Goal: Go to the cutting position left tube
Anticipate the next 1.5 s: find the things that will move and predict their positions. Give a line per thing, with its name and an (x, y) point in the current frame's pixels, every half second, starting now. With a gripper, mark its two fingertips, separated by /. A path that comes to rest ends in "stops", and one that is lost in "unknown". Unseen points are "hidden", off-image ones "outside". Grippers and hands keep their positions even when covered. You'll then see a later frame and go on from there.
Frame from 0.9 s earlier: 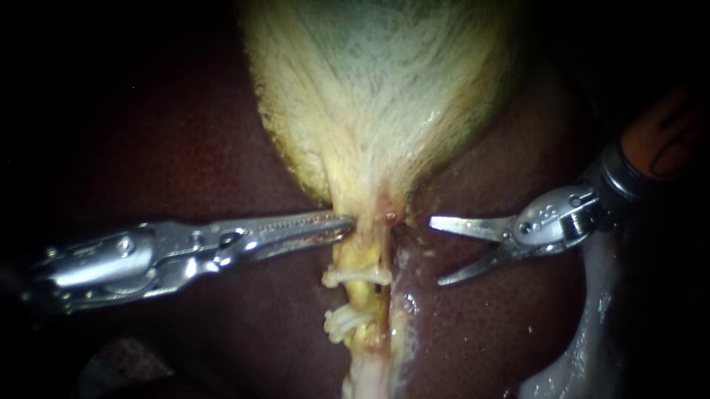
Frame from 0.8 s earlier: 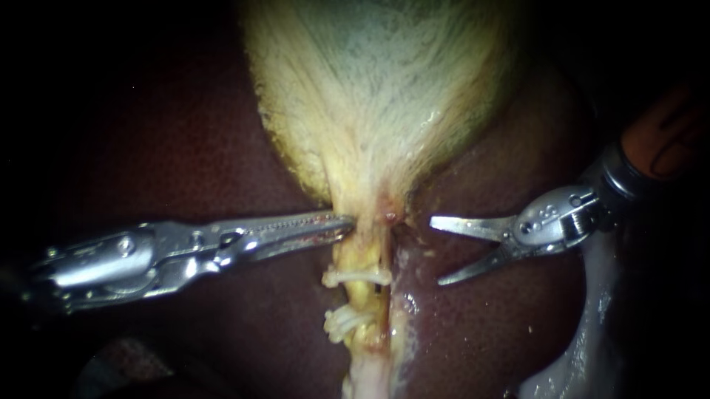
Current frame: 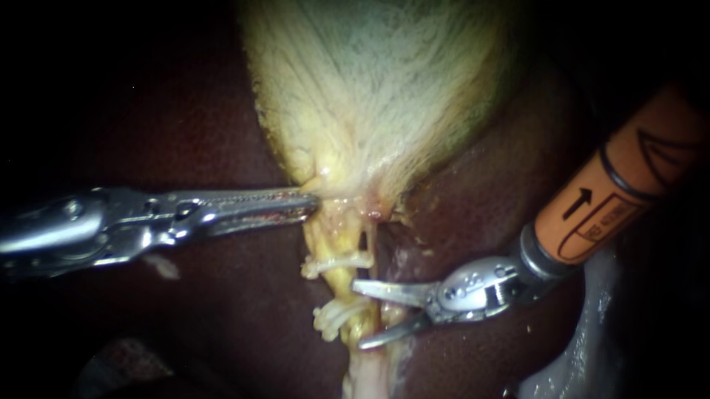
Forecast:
left gripper: (321, 199)/(314, 213) (317, 214)/(311, 227) (321, 221)/(314, 233) (321, 212)/(313, 225)
right gripper: (353, 286)/(359, 345) (354, 277)/(356, 332) (355, 280)/(334, 329) (333, 297)/(308, 351)

